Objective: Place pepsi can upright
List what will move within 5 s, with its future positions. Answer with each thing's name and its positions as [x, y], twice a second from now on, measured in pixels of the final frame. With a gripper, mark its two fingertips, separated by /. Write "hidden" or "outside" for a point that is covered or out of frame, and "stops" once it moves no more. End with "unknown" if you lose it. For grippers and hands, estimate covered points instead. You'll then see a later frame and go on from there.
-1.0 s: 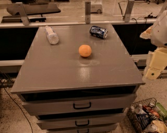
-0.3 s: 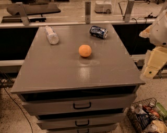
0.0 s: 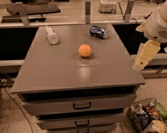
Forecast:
blue pepsi can: [99, 32] [99, 32] [99, 32] [99, 32] [99, 32] [99, 32] [99, 32] [98, 32] [98, 33] [100, 31] [105, 28]
robot gripper: [136, 68]/[136, 29] [124, 50]/[129, 19] [113, 40]/[122, 14] [103, 32]/[116, 12] [95, 31]/[110, 14] [89, 32]/[105, 17] [87, 35]/[102, 21] [86, 37]/[99, 24] [89, 37]/[97, 28] [92, 35]/[99, 26] [98, 30]/[104, 21]

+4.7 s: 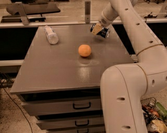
blue pepsi can: [100, 31] [107, 26] [110, 27] [109, 32] [106, 36] [105, 42] [106, 46] [107, 50] [108, 54] [111, 54] [111, 55]
robot gripper: [93, 34]/[99, 25] [100, 28]/[106, 19] [103, 29]/[110, 19] [103, 33]/[110, 23] [100, 37]/[108, 27] [100, 43]/[107, 33] [101, 47]/[107, 38] [103, 51]/[109, 42] [105, 55]/[110, 46] [109, 61]/[114, 48] [118, 65]/[122, 45]

